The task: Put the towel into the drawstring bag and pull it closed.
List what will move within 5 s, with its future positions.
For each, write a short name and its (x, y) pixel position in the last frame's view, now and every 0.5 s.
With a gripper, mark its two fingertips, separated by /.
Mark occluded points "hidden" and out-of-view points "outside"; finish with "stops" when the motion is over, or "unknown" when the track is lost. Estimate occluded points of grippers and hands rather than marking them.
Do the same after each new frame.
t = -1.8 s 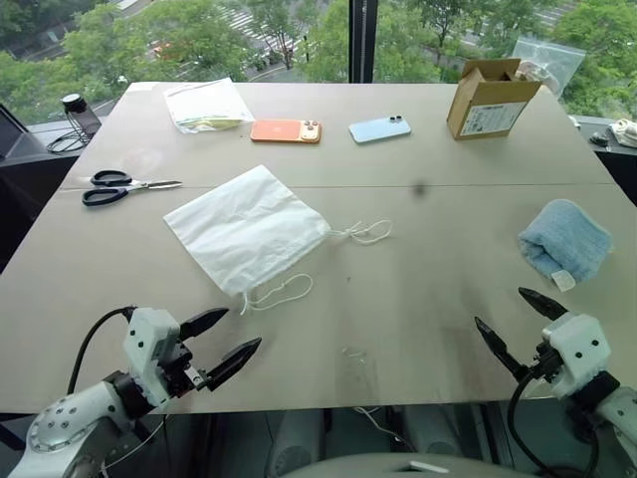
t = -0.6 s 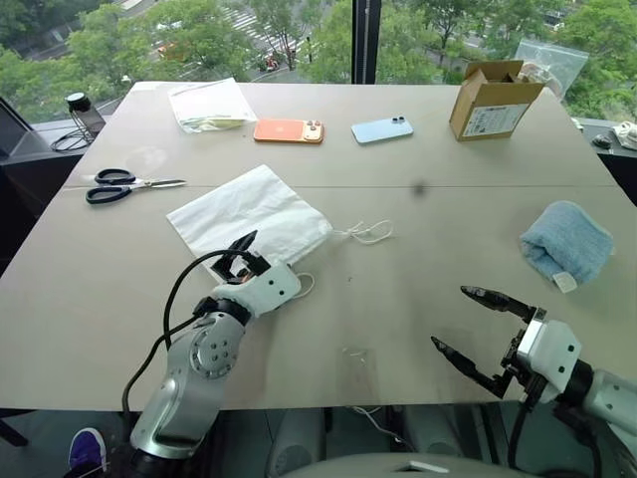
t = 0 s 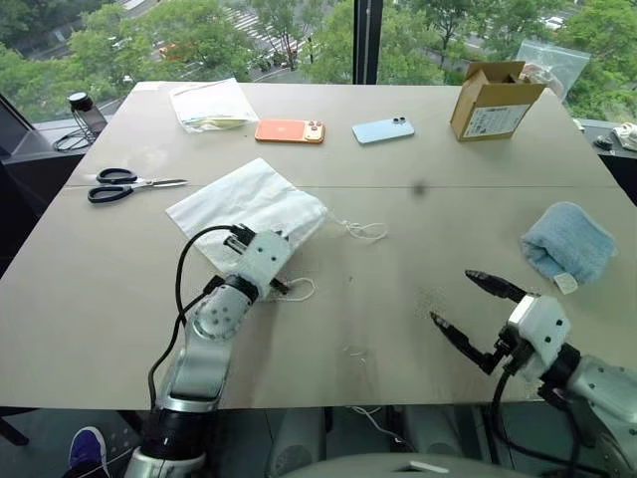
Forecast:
white drawstring bag: (250, 219) (285, 220) (290, 214) (291, 215) (305, 214) (319, 212) (333, 209) (334, 211) (328, 217) (323, 223) (328, 213)
rolled blue towel: (566, 243) (566, 243) (566, 243) (566, 243) (533, 231) (453, 227) (394, 247) (386, 253) (387, 243) (389, 233) (385, 225)
left gripper: (280, 231)/(288, 237) (310, 228)/(311, 231) (320, 217)/(320, 221) (318, 221)/(317, 226) (333, 218)/(332, 222) (355, 220)/(355, 224) (372, 218)/(371, 222) (371, 217)/(370, 221) (365, 222)/(364, 226) (360, 227)/(359, 231) (368, 225)/(367, 229)
right gripper: (430, 313)/(465, 272) (493, 254)/(541, 232) (533, 240)/(572, 225) (527, 246)/(565, 225) (511, 238)/(535, 221) (443, 243)/(456, 231) (387, 264)/(394, 257) (378, 267)/(385, 260) (378, 259)/(386, 247) (379, 251)/(387, 235) (380, 244)/(389, 228)

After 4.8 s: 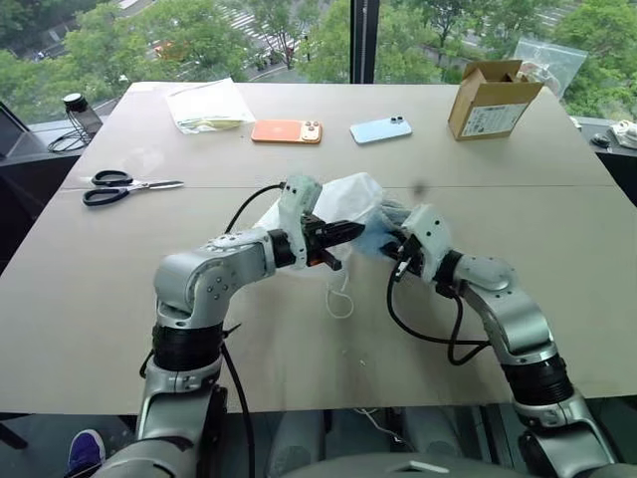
white drawstring bag: (324, 221) (333, 202) (341, 182) (350, 172) (358, 173) (353, 179) (355, 159) (346, 181) (337, 202) (331, 211) (328, 211)
rolled blue towel: (386, 228) (383, 219) (380, 211) (384, 202) (383, 204) (368, 210) (381, 195) (365, 210) (349, 224) (340, 230) (338, 230)
left gripper: (365, 225)/(364, 229) (371, 225)/(371, 229) (377, 224)/(377, 228) (382, 217)/(382, 221) (381, 192)/(382, 197) (367, 177)/(369, 183) (385, 202)/(385, 206) (366, 194)/(366, 198) (346, 186)/(346, 190) (338, 182)/(338, 186) (327, 187)/(330, 193)
right gripper: (379, 248)/(389, 230) (380, 238)/(389, 225) (381, 229)/(388, 219) (385, 218)/(392, 210) (379, 212)/(386, 205) (364, 208)/(373, 203) (383, 201)/(391, 195) (377, 224)/(391, 210) (372, 247)/(390, 225) (378, 257)/(395, 237) (384, 243)/(395, 232)

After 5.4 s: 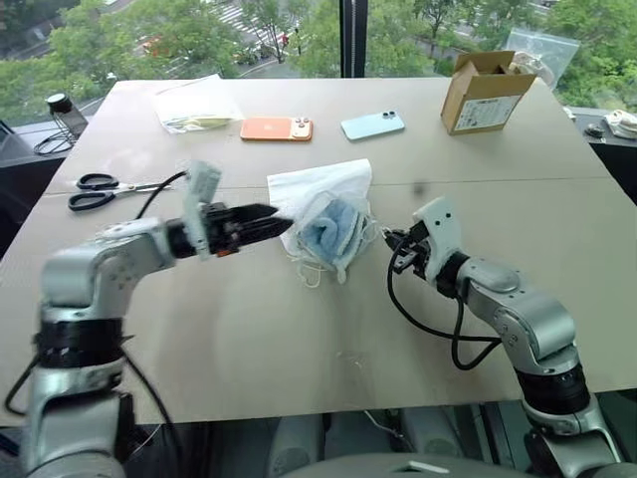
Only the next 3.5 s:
white drawstring bag: (323, 210) (332, 209) (326, 209) (328, 80) (374, 134) (398, 145) (395, 167) (394, 191)
rolled blue towel: (333, 232) (341, 230) (336, 232) (336, 112) (371, 171) (394, 171) (393, 176) (393, 198)
left gripper: (279, 208)/(294, 221) (300, 261)/(317, 279) (313, 263)/(315, 266) (233, 56)/(234, 61) (224, 115)/(224, 119) (207, 116)/(209, 121) (246, 176)/(254, 185) (292, 238)/(305, 251)
right gripper: (382, 232)/(386, 229) (379, 234)/(383, 229) (389, 231)/(392, 227) (525, 0)/(530, 0) (603, 20)/(608, 17) outside (506, 173)/(523, 163) (442, 276)/(460, 260)

